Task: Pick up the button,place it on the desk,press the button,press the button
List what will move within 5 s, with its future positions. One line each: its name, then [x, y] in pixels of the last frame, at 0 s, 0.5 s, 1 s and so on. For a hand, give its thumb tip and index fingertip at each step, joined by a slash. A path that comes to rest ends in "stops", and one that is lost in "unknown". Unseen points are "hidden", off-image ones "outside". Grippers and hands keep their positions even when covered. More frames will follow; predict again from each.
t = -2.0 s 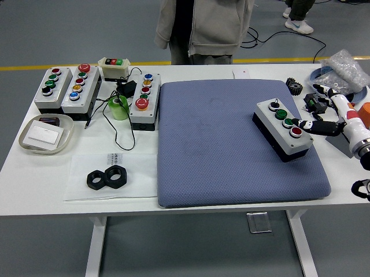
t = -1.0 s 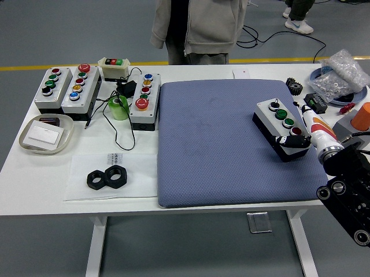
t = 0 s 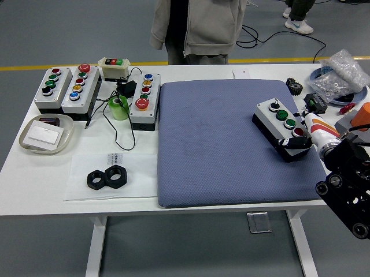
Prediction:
grey four-button control box: [283, 130] [279, 130] [255, 151] [249, 165] [254, 164] [256, 161] stops
white and black robot hand: [276, 143]/[294, 115] [277, 143]/[291, 115] [262, 163]/[260, 131] [261, 176]/[252, 144] [267, 175]/[257, 144] [269, 173]/[257, 141] [270, 171]/[255, 138] [271, 170]/[254, 137] [276, 171]/[253, 134] [273, 173]/[251, 129] [291, 128]/[283, 80]

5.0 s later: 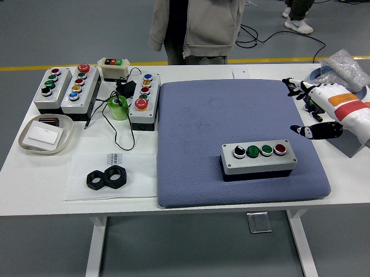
white and black robot hand: [291, 128]/[283, 80] [300, 149]/[285, 132] [297, 160]/[283, 143] [294, 164]/[281, 147] [292, 166]/[279, 148] [283, 159]/[268, 144] [280, 163]/[266, 148] [281, 163]/[267, 147] [285, 152]/[270, 128] [288, 135]/[280, 95] [292, 117]/[300, 79]

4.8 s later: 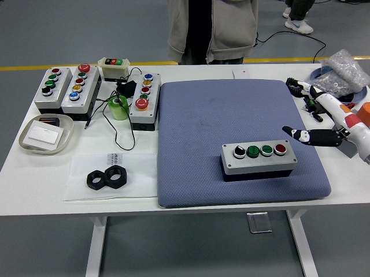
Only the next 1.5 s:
white and black robot hand: [283, 128]/[287, 81] [306, 99]/[320, 77] [320, 102]/[330, 85] [323, 102]/[332, 86]
human hand: outside outside [264, 51]/[279, 54] [236, 137]/[244, 158]

